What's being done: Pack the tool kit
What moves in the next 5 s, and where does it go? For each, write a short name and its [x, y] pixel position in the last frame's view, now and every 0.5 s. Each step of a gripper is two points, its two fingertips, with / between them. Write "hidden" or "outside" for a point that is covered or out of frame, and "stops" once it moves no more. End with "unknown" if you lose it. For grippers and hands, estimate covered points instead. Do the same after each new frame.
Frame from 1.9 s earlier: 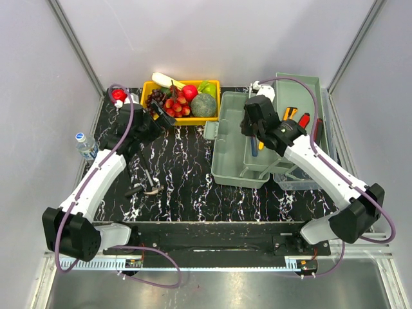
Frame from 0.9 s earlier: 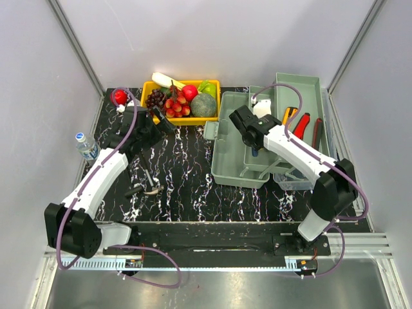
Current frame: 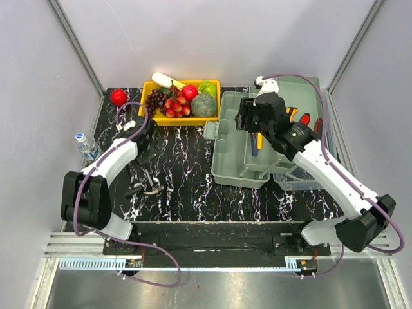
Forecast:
claw hammer: [147, 173] [148, 171] [152, 163] [163, 142] [206, 132] [229, 133] [234, 142] [236, 149] [238, 152] stops
robot's left gripper: [141, 165]/[156, 155] [142, 171]/[151, 166] [149, 165]/[150, 164] [159, 128]/[161, 128] [210, 112]/[212, 112] [230, 127]/[232, 127] [233, 137]/[235, 137] [236, 142]/[240, 142] [233, 142]/[244, 141] [235, 129]/[235, 129] [180, 119]/[192, 115]
robot's right gripper: [237, 118]/[252, 118] [228, 125]/[243, 123] [229, 124]/[245, 122] [234, 121]/[250, 120] [252, 111]/[272, 112] [257, 112]/[277, 113] [259, 115]/[279, 116] stops

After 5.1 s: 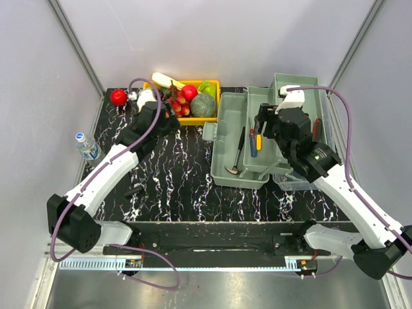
black mallet: [130, 176] [130, 176] [131, 175] [138, 171] [157, 133] [195, 128] [226, 138] [230, 147] [230, 152] [229, 156] [229, 157]
robot's left gripper: [157, 128]/[176, 120] [123, 174]/[140, 161] [130, 181]/[142, 172] [138, 174]/[138, 174] [161, 127]/[161, 127] [222, 128]/[223, 128] [235, 139]/[235, 139] [230, 151]/[231, 151] [227, 153]/[234, 153] [221, 133]/[237, 134] [202, 127]/[222, 128]
robot's right gripper: [256, 117]/[277, 118] [255, 118]/[276, 119] [256, 121]/[276, 121] [257, 120]/[277, 121] [256, 114]/[278, 114] [266, 112]/[288, 115] [272, 112]/[295, 116] [275, 112]/[297, 116] [287, 105]/[309, 111] [319, 94]/[341, 106] [341, 112]/[356, 130]

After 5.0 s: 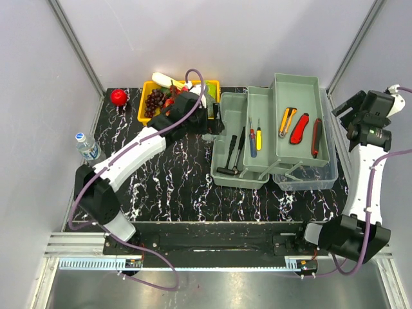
robot's left gripper: [203, 126]/[224, 127] [198, 137]/[217, 138] [193, 147]/[211, 145] [195, 147]/[213, 145] [195, 148]/[212, 146] [194, 152]/[211, 149] [191, 152]/[207, 149] [196, 151]/[211, 147] [204, 149]/[218, 146] [205, 146]/[219, 143] [206, 145]/[220, 141]
robot's right gripper: [340, 110]/[355, 128] [334, 116]/[349, 129] [328, 130]/[345, 139] [328, 133]/[343, 141] [324, 140]/[333, 143] [331, 136]/[342, 139] [331, 140]/[332, 140] [335, 130]/[336, 130] [334, 119]/[335, 119] [327, 111]/[327, 111] [321, 110]/[322, 109]

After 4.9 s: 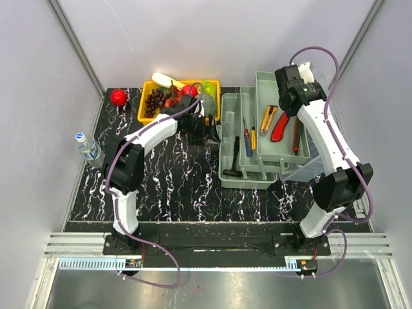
green toolbox with clear lid: [275, 130] [272, 128] [270, 126] [266, 126] [259, 127] [249, 134] stops
robot's left gripper: [205, 145]/[220, 142] [206, 145]/[220, 142] [206, 146]/[221, 142] [207, 146]/[221, 142] [207, 147]/[220, 142] [205, 152]/[218, 147] [202, 151]/[216, 146] [187, 137]/[202, 132] [180, 138]/[195, 132] stops
robot's right gripper: [322, 110]/[323, 110] [309, 103]/[310, 103] [292, 101]/[296, 100] [279, 103]/[282, 102] [246, 104]/[258, 101] [233, 90]/[244, 85] [239, 78]/[255, 74] [263, 74]/[285, 72] [244, 92]/[265, 78] [219, 112]/[241, 98] [270, 92]/[286, 98]

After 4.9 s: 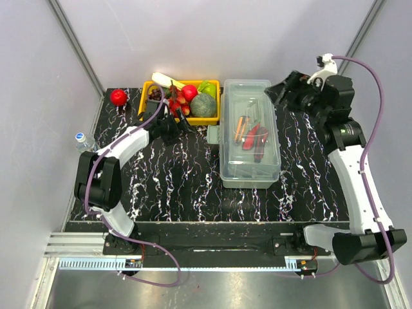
robot's left gripper: [181, 140]/[194, 131] [188, 138]/[198, 126] [205, 140]/[210, 132] [211, 132]/[214, 125] [215, 131]/[216, 123] [221, 134]/[220, 124] [220, 133]/[221, 124] [216, 132]/[222, 125] [219, 128]/[223, 126] stops
robot's right gripper: [266, 90]/[284, 94] [283, 99]/[296, 110] [284, 104]/[296, 115] [283, 104]/[295, 116] [282, 106]/[293, 117] [276, 112]/[287, 124] [270, 118]/[281, 129] [268, 122]/[279, 132] [269, 123]/[280, 133] stops

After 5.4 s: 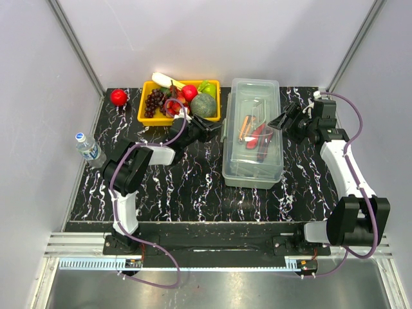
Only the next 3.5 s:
robot's left gripper: [221, 128]/[223, 124] [222, 129]/[223, 128] [223, 128]/[223, 127] [225, 131]/[225, 130] [228, 141]/[228, 141] [206, 142]/[212, 134] [167, 141]/[186, 133] [137, 157]/[159, 151]
robot's right gripper: [270, 124]/[281, 134] [270, 124]/[282, 134] [270, 125]/[282, 135] [270, 125]/[282, 135] [271, 125]/[283, 135] [274, 115]/[289, 126] [309, 114]/[330, 129] [340, 150]/[357, 172]

